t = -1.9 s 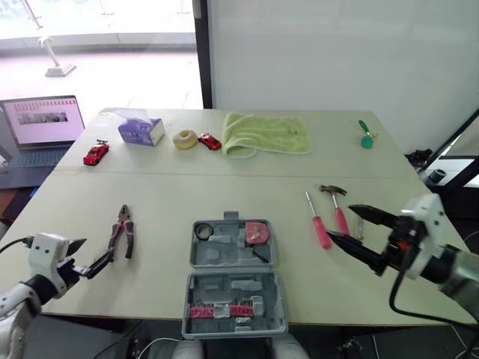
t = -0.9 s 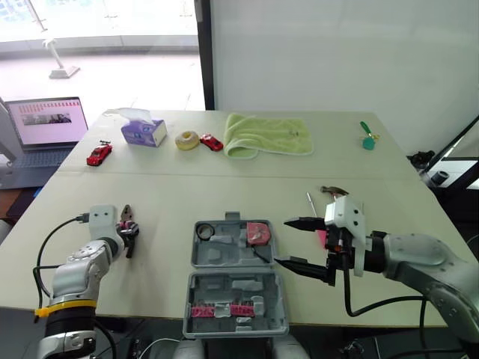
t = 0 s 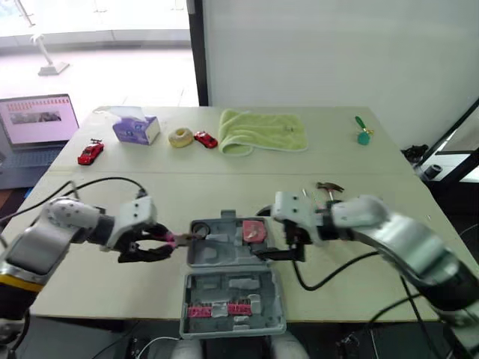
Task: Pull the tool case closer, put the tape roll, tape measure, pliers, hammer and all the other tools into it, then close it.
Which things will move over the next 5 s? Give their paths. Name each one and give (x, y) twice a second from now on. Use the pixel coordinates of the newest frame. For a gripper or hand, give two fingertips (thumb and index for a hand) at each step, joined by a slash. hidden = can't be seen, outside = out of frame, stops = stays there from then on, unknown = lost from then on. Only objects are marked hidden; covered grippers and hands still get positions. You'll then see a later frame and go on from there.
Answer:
pink and black pliers: (171, 240) (199, 241) (213, 236) (215, 233) (219, 232) (226, 241) (225, 247) (219, 250) stops
left gripper: (172, 236)/(174, 250) (200, 232)/(200, 250) (213, 228)/(212, 245) (209, 218)/(209, 242) (198, 216)/(199, 246) (162, 237)/(167, 271) (166, 237)/(172, 271) (168, 235)/(174, 268) (170, 235)/(176, 267) (170, 235)/(176, 266) (170, 232)/(177, 263)
right gripper: (251, 253)/(256, 215) (230, 256)/(235, 228) (225, 247)/(227, 233) (231, 243)/(233, 230) (237, 240)/(240, 229) (244, 246)/(245, 234) (241, 251)/(243, 240) (237, 253)/(238, 243) (233, 255)/(236, 241) (218, 254)/(222, 243) (219, 254)/(221, 248)

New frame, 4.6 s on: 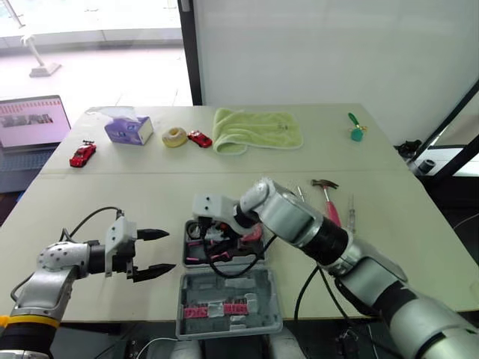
pink and black pliers: (217, 252) (217, 252) (217, 254) (218, 256) (219, 257) (221, 255) (221, 253) (226, 238) (230, 227) (227, 229) (227, 230)
grey tool case: (228, 277) (228, 277) (228, 280) (228, 282) (228, 282) (229, 279) (229, 277) (232, 260) (234, 248) stops
left gripper: (170, 234)/(177, 265) (170, 232)/(177, 263) (170, 234)/(176, 266) (169, 237)/(175, 269) (172, 248)/(177, 272) (178, 271)/(181, 276) (183, 268)/(186, 272) (191, 249)/(194, 253) (196, 236)/(199, 239) (193, 239)/(196, 243) (183, 240)/(186, 244)
right gripper: (212, 253)/(215, 245) (221, 254)/(223, 248) (221, 256)/(224, 250) (222, 257)/(224, 252) (240, 262)/(242, 257) (283, 271)/(285, 266) (271, 268)/(273, 264) (269, 251)/(271, 247) (269, 241)/(272, 236) (267, 242)/(269, 238) (277, 244)/(279, 239)

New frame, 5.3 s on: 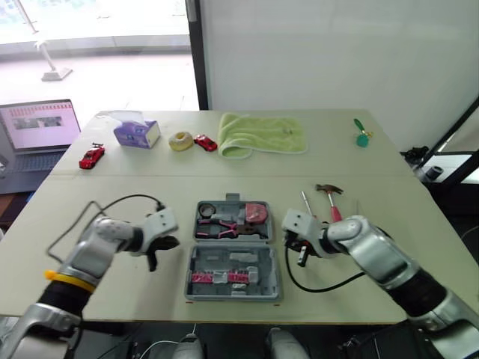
left gripper: (177, 239)/(180, 244) (126, 219)/(127, 222) (104, 226)/(118, 242) (118, 224)/(134, 247) (147, 222)/(161, 246) (168, 217)/(181, 242) (179, 213)/(191, 241) (183, 212)/(195, 242) (184, 211)/(196, 240) stops
right gripper: (285, 245)/(287, 240) (360, 242)/(366, 234) (370, 264)/(397, 245) (358, 250)/(389, 235) (333, 221)/(367, 215) (317, 206)/(360, 205) (331, 207)/(381, 212) (342, 213)/(391, 222) (350, 219)/(374, 223) (361, 216)/(368, 217) (358, 218)/(370, 220)
human hand: outside outside (442, 144)/(435, 146) (423, 147)/(418, 149) outside outside outside outside outside outside outside

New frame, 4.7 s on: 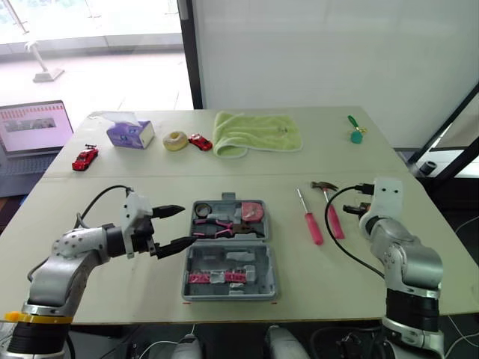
clear tester screwdriver: (366, 210) (362, 220) (341, 230) (317, 240) (298, 255) (298, 266) (299, 269) (299, 269) (299, 269) (302, 268) (309, 268)
left gripper: (186, 209)/(198, 237) (187, 209)/(198, 237) (184, 211)/(194, 240) (180, 215)/(190, 243) (177, 217)/(186, 245) (175, 221)/(183, 251) (167, 233)/(169, 268) (171, 239)/(167, 278) (177, 239)/(173, 279) (178, 238)/(175, 277) (180, 238)/(178, 276)
right gripper: (364, 212)/(370, 213) (354, 222)/(370, 224) (335, 234)/(349, 234) (313, 245)/(324, 245) (296, 261)/(304, 261) (291, 266)/(324, 265) (293, 263)/(314, 238) (292, 253)/(321, 245) (292, 257)/(320, 264) (297, 266)/(307, 267) (305, 267)/(310, 267)

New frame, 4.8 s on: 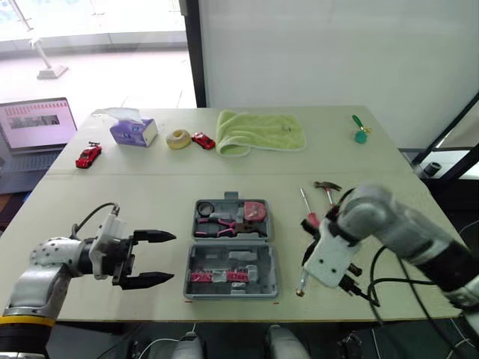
clear tester screwdriver: (307, 268) (313, 268) (292, 270) (284, 271) (284, 271) (283, 271) (289, 263) (290, 231) (225, 230) (213, 244) (213, 248)
left gripper: (177, 237)/(174, 275) (185, 239)/(183, 278) (185, 242)/(183, 280) (184, 242)/(183, 280) (187, 236)/(185, 274) (190, 237)/(187, 276) (190, 235)/(188, 274) (187, 233)/(187, 271) (178, 237)/(176, 274) (171, 239)/(170, 276) (166, 240)/(166, 277)
right gripper: (302, 266)/(310, 268) (309, 270)/(311, 265) (286, 263)/(290, 260) (283, 262)/(313, 251) (278, 276)/(313, 260) (276, 277)/(302, 264) (286, 267)/(293, 263) (291, 237)/(296, 232) (228, 234)/(230, 228) (213, 249)/(215, 242) (209, 251)/(211, 245)

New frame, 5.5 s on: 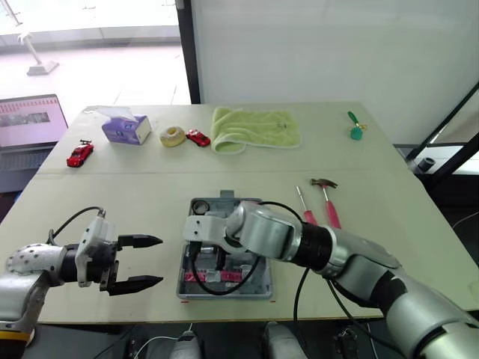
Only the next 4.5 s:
left gripper: (163, 242)/(164, 278) (168, 237)/(169, 273) (170, 235)/(172, 270) (165, 239)/(165, 276) (156, 247)/(154, 283) (157, 245)/(156, 281) (157, 246)/(156, 282) (158, 246)/(156, 282) (160, 244)/(159, 280) (161, 244)/(160, 280)
right gripper: (207, 253)/(209, 247) (205, 257)/(208, 242) (203, 259)/(206, 239) (202, 250)/(205, 244) (204, 251)/(206, 246) (208, 232)/(211, 227) (216, 238)/(219, 233) (220, 251)/(223, 247) stops

